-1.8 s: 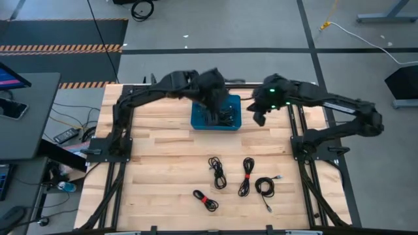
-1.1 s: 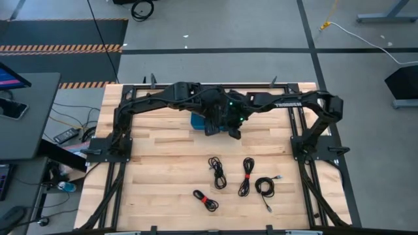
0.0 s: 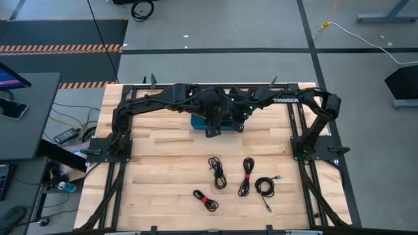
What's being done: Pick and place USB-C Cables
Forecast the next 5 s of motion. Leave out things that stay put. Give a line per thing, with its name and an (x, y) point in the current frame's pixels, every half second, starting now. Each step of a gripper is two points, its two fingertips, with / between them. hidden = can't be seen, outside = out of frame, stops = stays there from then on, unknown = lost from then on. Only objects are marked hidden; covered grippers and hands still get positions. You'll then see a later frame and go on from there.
blue plastic bin: (216, 113) (216, 116) (217, 117) (217, 117) (217, 117) (217, 117) (217, 117) (219, 120) (220, 124) stops
black cable bundle: (219, 117) (218, 119) (218, 121) (218, 121) (218, 121) (218, 121) (218, 121) (220, 124) (221, 128) stops
robot's left gripper: (220, 113)/(221, 121) (221, 115)/(222, 123) (222, 116)/(223, 124) (221, 107)/(222, 115) (220, 100)/(221, 108) (200, 81)/(203, 90) (181, 75)/(185, 83) (181, 75)/(185, 83) (181, 75)/(185, 83) (182, 75)/(185, 83) (184, 78)/(187, 86)
robot's right gripper: (233, 123)/(233, 123) (231, 131)/(231, 131) (230, 132)/(230, 132) (232, 124)/(232, 124) (233, 125)/(233, 125) (234, 122)/(234, 122) (229, 124)/(229, 124) (226, 132)/(226, 132) (229, 144)/(229, 144) (230, 134)/(230, 134) (234, 104)/(234, 104)

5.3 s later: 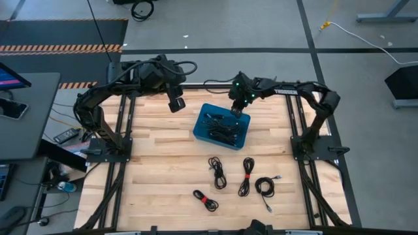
round coiled black cable: (265, 188) (265, 188) (265, 188) (265, 188) (265, 188) (265, 188) (265, 188) (265, 188) (265, 188) (265, 186) (261, 178)
robot's right gripper: (231, 108)/(231, 108) (222, 113)/(222, 113) (214, 104)/(214, 104) (217, 117)/(217, 117) (244, 143)/(244, 143) (262, 155)/(263, 154) (270, 175)/(276, 170) (267, 183)/(274, 178) (266, 184)/(272, 180) (269, 180)/(269, 180) (264, 179)/(264, 179)

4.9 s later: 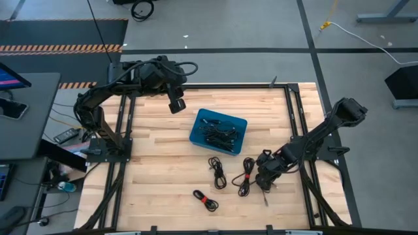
round coiled black cable: (264, 183) (250, 155) (236, 136) (227, 130) stops
robot's right gripper: (267, 180)/(267, 179) (252, 151)/(252, 151) (234, 126)/(234, 125) (230, 128)/(230, 128) (229, 127)/(229, 127) (228, 123)/(230, 119) (242, 143)/(244, 139) (246, 163)/(250, 159) (246, 187)/(255, 181) (240, 193)/(250, 188) (241, 191)/(249, 187)

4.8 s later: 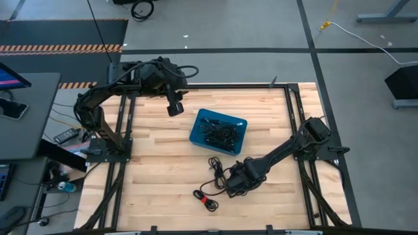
long black cable with red strap: (246, 177) (240, 178) (238, 175) (231, 152) (228, 132) (225, 136) (222, 140) (220, 142) stops
robot's left gripper: (185, 84)/(188, 92) (185, 84)/(188, 92) (185, 84)/(188, 92) (185, 84)/(188, 92) (185, 84)/(188, 92) (187, 83)/(189, 91) (187, 83)/(189, 91) (187, 83)/(189, 91) (186, 83)/(189, 91) (189, 111)/(193, 117) (191, 150)/(196, 154)
robot's right gripper: (238, 192)/(248, 187) (245, 190)/(246, 189) (244, 187)/(244, 186) (240, 163)/(241, 162) (239, 139)/(239, 139) (230, 139)/(230, 138) (232, 144)/(232, 144) (231, 137)/(230, 133) (230, 122)/(231, 118) (242, 105)/(243, 100) (248, 99)/(249, 94)

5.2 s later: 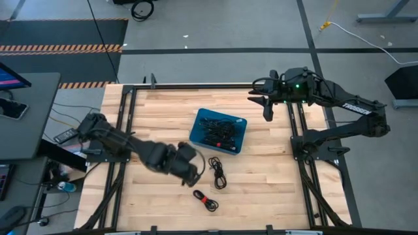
robot's left gripper: (189, 162)/(193, 167) (192, 170)/(196, 175) (193, 174)/(196, 181) (195, 178)/(197, 190) (196, 188)/(198, 199) (196, 188)/(198, 198) (201, 187)/(203, 193) (201, 191)/(207, 199) (200, 194)/(204, 203) (203, 194)/(208, 203) (201, 197)/(207, 205)

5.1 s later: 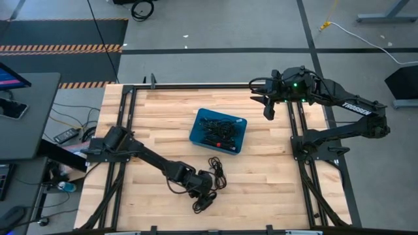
short black cable with red strap: (204, 202) (204, 202) (202, 201) (202, 174) (202, 137) (206, 131) (207, 136) stops
robot's left gripper: (201, 197)/(207, 205) (200, 197)/(205, 203) (201, 198)/(202, 200) (199, 174)/(201, 175) (203, 124)/(204, 126) (208, 121)/(208, 123) (204, 135)/(204, 137) (208, 134)/(207, 136) (209, 132)/(208, 138) (219, 117)/(221, 126) (203, 108)/(206, 117)
robot's right gripper: (250, 98)/(251, 93) (250, 98)/(251, 93) (250, 98)/(251, 93) (250, 98)/(251, 93) (250, 98)/(251, 93) (248, 95)/(250, 91) (247, 92)/(249, 87) (247, 91)/(249, 87) (247, 91)/(249, 87) (247, 94)/(249, 90) (251, 123)/(251, 119)

